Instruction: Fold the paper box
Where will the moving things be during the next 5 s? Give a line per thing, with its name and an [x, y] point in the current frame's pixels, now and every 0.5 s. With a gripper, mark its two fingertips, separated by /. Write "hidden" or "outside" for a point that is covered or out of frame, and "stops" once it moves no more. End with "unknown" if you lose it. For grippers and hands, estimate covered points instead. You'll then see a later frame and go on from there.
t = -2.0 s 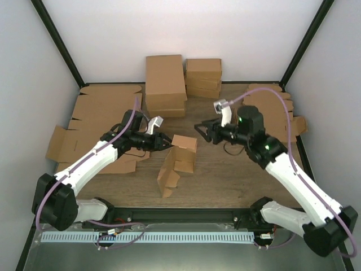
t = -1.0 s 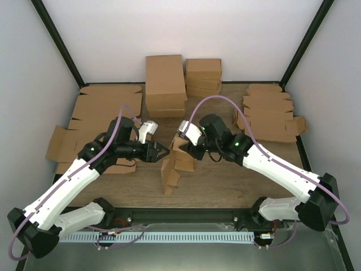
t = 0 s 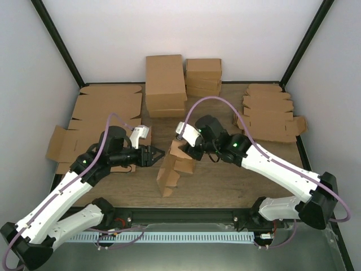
small brown cardboard box: [177, 163] [177, 165] [177, 167] [179, 164] [181, 161] [186, 159] [185, 166] [180, 161] [182, 174] stops
robot's left gripper: [156, 151]/[164, 153] [155, 153]/[163, 154] [155, 151]/[161, 151] [160, 144]/[163, 143] [173, 144]/[176, 143] [174, 144]/[177, 143] [165, 130]/[171, 129] [150, 129]/[156, 129] [154, 156]/[164, 160] [168, 156]/[177, 162] [170, 156]/[174, 159]
robot's right gripper: [179, 148]/[184, 137] [180, 154]/[185, 143] [181, 156]/[186, 144] [181, 149]/[186, 138] [181, 152]/[185, 140] [182, 148]/[185, 140] [184, 143]/[186, 140] [190, 143]/[191, 142] [195, 168]/[197, 167] [193, 168]/[199, 164] [198, 171]/[203, 168]

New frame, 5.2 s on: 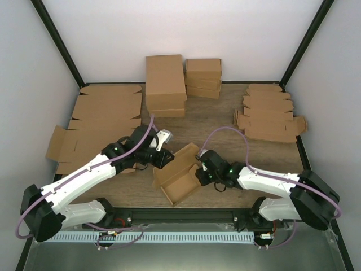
small brown cardboard box: [179, 174] [178, 173] [178, 173] [177, 173] [174, 179] [174, 180] [174, 180] [174, 181] [174, 182] [175, 178] [177, 159]
robot's left gripper: [172, 156]/[173, 157] [172, 153]/[173, 154] [174, 152]/[176, 153] [174, 152]/[177, 153] [173, 151]/[181, 154] [155, 148]/[169, 153] [142, 171]/[155, 171] [143, 179]/[153, 178] [148, 182]/[152, 181] [150, 175]/[150, 175] [157, 150]/[157, 150]
robot's right gripper: [196, 175]/[201, 173] [197, 177]/[202, 175] [200, 175]/[201, 175] [194, 178]/[201, 175] [183, 176]/[195, 170] [187, 166]/[205, 157] [186, 162]/[199, 148] [186, 162]/[194, 152] [189, 164]/[194, 160] [191, 160]/[193, 158] [195, 148]/[199, 145]

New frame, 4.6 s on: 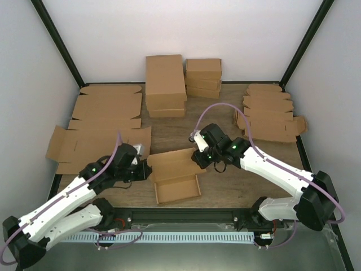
small brown cardboard box: [176, 175] [178, 153] [178, 142] [178, 142] [178, 142] [178, 142] [178, 143] [178, 144] [179, 147] [179, 152] [180, 152]
robot's left gripper: [151, 170]/[152, 170] [157, 145]/[157, 145] [152, 129]/[164, 130] [148, 133]/[160, 135] [150, 136]/[161, 138] [147, 131]/[160, 133] [155, 132]/[162, 133] [157, 133]/[157, 133] [159, 139]/[159, 139] [159, 144]/[159, 144] [161, 146]/[161, 146]
robot's right gripper: [192, 158]/[195, 157] [196, 142]/[201, 139] [196, 131]/[207, 125] [196, 135]/[207, 130] [198, 139]/[208, 134] [198, 137]/[210, 132] [198, 138]/[205, 136] [200, 142]/[203, 141] [197, 144]/[198, 143] stops

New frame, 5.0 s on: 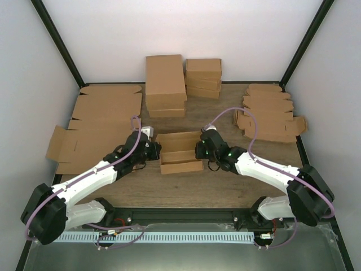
small brown cardboard box: [180, 152] [181, 154] [182, 157] [184, 159] [185, 160] [185, 161] [185, 163] [185, 165] stops
robot's left gripper: [161, 146]/[161, 146] [161, 149]/[161, 149] [162, 156]/[163, 156] [164, 161]/[168, 160] [154, 158]/[165, 157] [165, 137]/[175, 143] [174, 147]/[180, 153] [180, 158]/[181, 159] [180, 162]/[181, 163] [181, 165]/[182, 167] [182, 163]/[190, 170]
robot's right gripper: [197, 146]/[198, 146] [198, 149]/[200, 148] [199, 150]/[200, 150] [200, 150]/[202, 150] [201, 151]/[203, 151] [201, 154]/[203, 153] [200, 155]/[201, 154] [198, 156]/[202, 155] [197, 163]/[209, 159] [200, 175]/[208, 176] [195, 169]/[201, 170]

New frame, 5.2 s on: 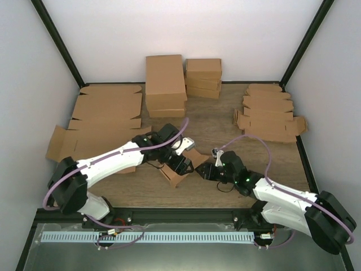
small brown cardboard box: [184, 166] [184, 165] [184, 166] [184, 167] [183, 168] [184, 168] [188, 169] [195, 171] [194, 166] [190, 155] [190, 155]
robot's left gripper: [183, 161]/[193, 170] [172, 148]/[182, 153] [172, 150]/[179, 151] [174, 156]/[180, 156] [176, 158]/[181, 158] [177, 159]/[183, 159] [184, 162]/[190, 163] [193, 164]/[198, 164] [191, 158]/[199, 158] [175, 139]/[186, 140] [165, 135]/[176, 138]
robot's right gripper: [196, 168]/[201, 169] [205, 176]/[210, 177] [201, 183]/[201, 183] [195, 176]/[195, 176] [191, 171]/[191, 171] [192, 172]/[192, 172] [196, 173]/[196, 173] [202, 176]/[202, 176] [200, 168]/[200, 168] [192, 152]/[192, 152] [191, 144]/[192, 144]

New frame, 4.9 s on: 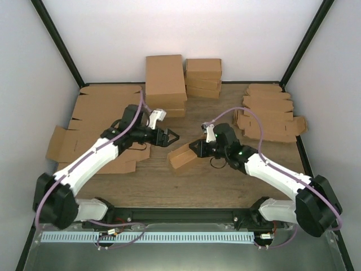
robot's left gripper: [167, 134]/[179, 137] [163, 161]/[172, 161] [164, 160]/[170, 159] [165, 162]/[171, 161] [169, 160]/[170, 160] [170, 159]/[170, 159] [169, 156]/[170, 156] [169, 158]/[169, 158] [170, 159]/[170, 159] [170, 161]/[170, 161] [169, 162]/[170, 162]
robot's right gripper: [190, 145]/[191, 145] [198, 133]/[204, 130] [202, 136]/[210, 131] [204, 137]/[211, 132] [205, 138]/[206, 137] [206, 141]/[206, 141] [206, 145]/[206, 145] [206, 144]/[206, 144] [206, 144]/[206, 144] [206, 145]/[206, 145] [205, 152]/[206, 152]

